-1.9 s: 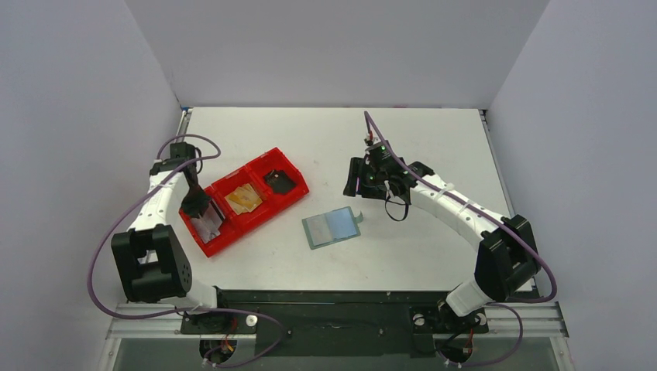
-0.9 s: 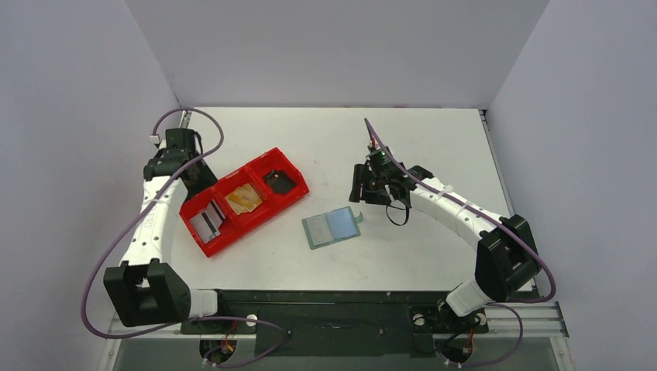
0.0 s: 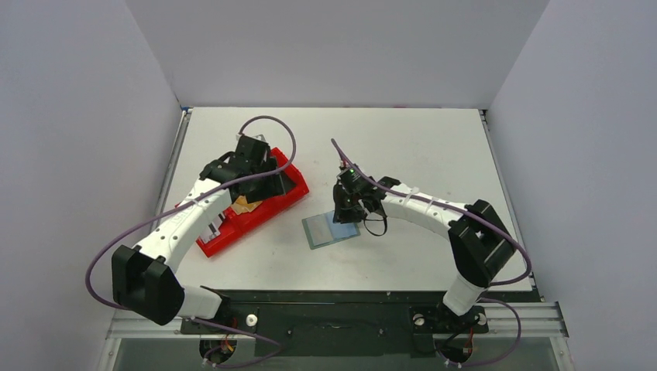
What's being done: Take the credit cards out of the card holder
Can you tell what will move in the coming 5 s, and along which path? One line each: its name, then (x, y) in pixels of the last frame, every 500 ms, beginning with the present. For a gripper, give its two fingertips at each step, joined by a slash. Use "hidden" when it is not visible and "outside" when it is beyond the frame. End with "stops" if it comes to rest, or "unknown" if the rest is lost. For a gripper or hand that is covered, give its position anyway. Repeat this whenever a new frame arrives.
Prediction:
robot's left gripper: (268, 196)/(282, 192) (272, 200)/(286, 196) (273, 202)/(287, 198) (273, 202)/(287, 198) (262, 200)/(276, 195) (254, 203)/(267, 197) (256, 203)/(269, 197) (257, 206)/(270, 200) (272, 213)/(285, 208) (291, 221)/(301, 218) (303, 227)/(310, 225)
robot's right gripper: (334, 221)/(338, 221) (319, 228)/(321, 228) (326, 223)/(336, 222) (321, 227)/(333, 225) (311, 226)/(325, 223) (308, 235)/(323, 231) (309, 235)/(324, 230) (312, 233)/(316, 232) (318, 230)/(318, 230) (322, 224)/(322, 224) (330, 220)/(335, 222)

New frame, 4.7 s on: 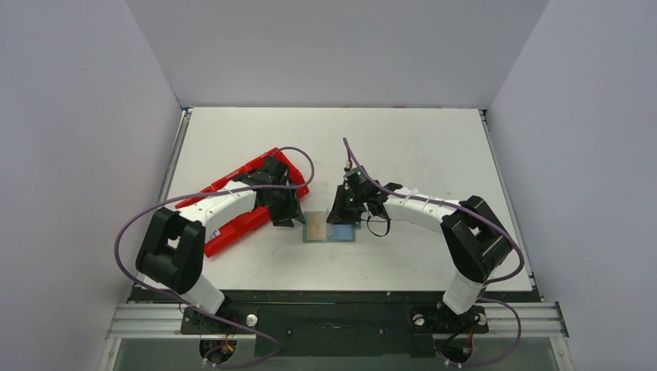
robot's left gripper: (295, 225)/(303, 222) (310, 224)/(317, 222) (299, 214)/(306, 212) (272, 205)/(278, 202) (266, 206)/(273, 203) (267, 208)/(274, 204) (270, 211)/(277, 207) (285, 220)/(291, 217) (293, 225)/(299, 222) (301, 229)/(306, 227) (314, 224)/(319, 223)
robot's right gripper: (327, 221)/(329, 222) (338, 221)/(343, 222) (348, 217)/(355, 218) (304, 218)/(318, 217) (304, 223)/(321, 222) (308, 225)/(324, 223) (312, 224)/(316, 224) (317, 224)/(317, 224) (323, 224)/(323, 224) stops

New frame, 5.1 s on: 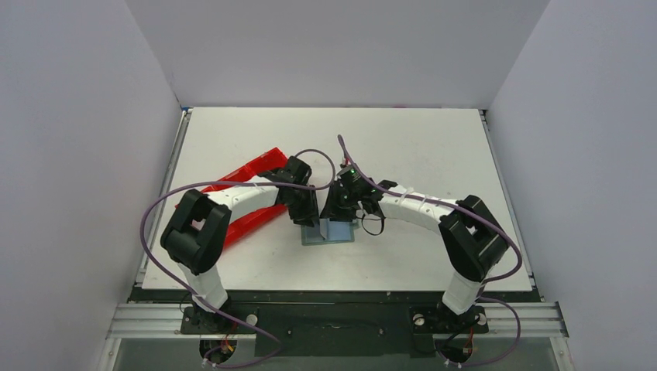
robot's right gripper: (322, 216)/(328, 218) (333, 210)/(342, 213) (341, 214)/(347, 216) (344, 225)/(344, 225) stops

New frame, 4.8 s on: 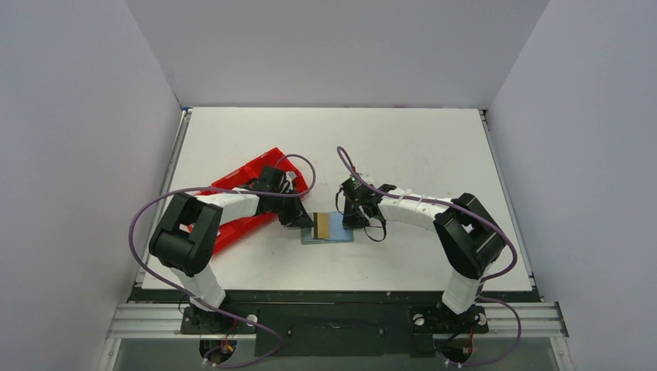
gold card with black stripe: (321, 225) (311, 220) (298, 200) (268, 187) (256, 193) (247, 197) stops
robot's left gripper: (313, 224)/(313, 224) (305, 220)/(305, 220) (294, 195)/(294, 195) (254, 183)/(254, 183) (240, 188)/(240, 188) (243, 194)/(244, 194) (233, 194)/(243, 186) (238, 188)/(249, 181) (258, 196)/(270, 191) stops
robot's right gripper: (345, 227)/(345, 227) (345, 226)/(345, 226) (337, 219)/(346, 221) (326, 188)/(341, 191) (333, 194)/(348, 197) (335, 195)/(350, 198) (336, 195)/(351, 198) (332, 201)/(347, 203) (311, 223)/(325, 222) (305, 228)/(320, 226) (307, 228)/(321, 226)

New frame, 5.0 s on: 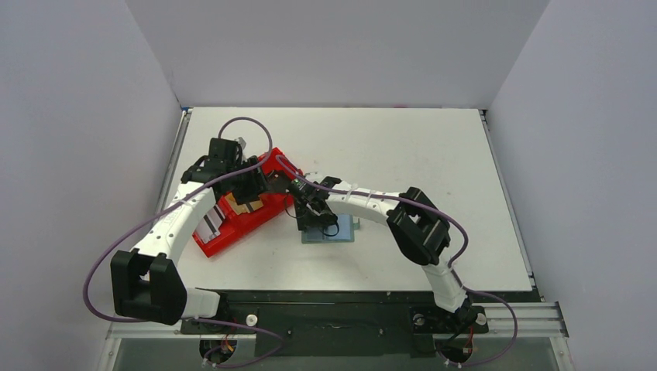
robot's left gripper: (260, 197)/(272, 191) (262, 200)/(274, 195) (277, 211)/(286, 207) (306, 221)/(307, 221) (320, 217)/(320, 217) (326, 217)/(326, 217) (343, 217)/(343, 217) (328, 202)/(329, 201) (281, 200)/(283, 199) stops
robot's right gripper: (306, 228)/(321, 226) (311, 227)/(318, 226) (319, 225)/(320, 225) (325, 226)/(325, 226) (326, 221)/(330, 221) (327, 213)/(338, 215) (351, 208)/(362, 211) (345, 207)/(357, 210) (305, 218)/(321, 218) (309, 225)/(326, 223) (312, 226)/(329, 224)

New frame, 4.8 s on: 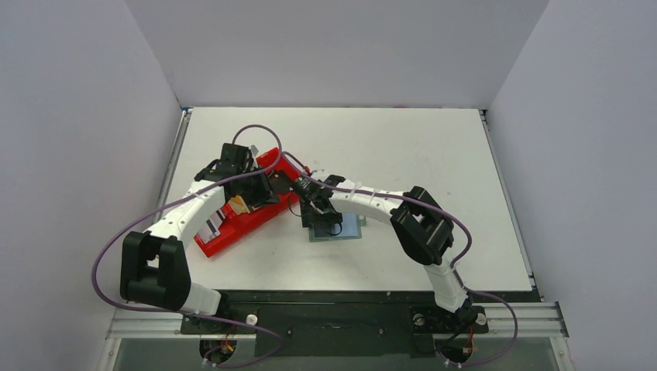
robot's left gripper: (277, 201)/(279, 200) (278, 202)/(280, 201) (282, 205)/(284, 204) (302, 219)/(304, 218) (311, 222)/(313, 221) (315, 221)/(317, 221) (318, 219)/(319, 218) (325, 226)/(326, 226) (326, 225)/(327, 224) (327, 224)/(328, 223) (335, 227)/(336, 227)
robot's right gripper: (311, 225)/(328, 224) (312, 226)/(327, 224) (316, 223)/(323, 223) (316, 221)/(322, 222) (318, 221)/(325, 223) (322, 222)/(330, 224) (325, 220)/(330, 222) (327, 222)/(332, 224) (329, 221)/(335, 224) (336, 222)/(340, 224) (349, 225)/(354, 227)

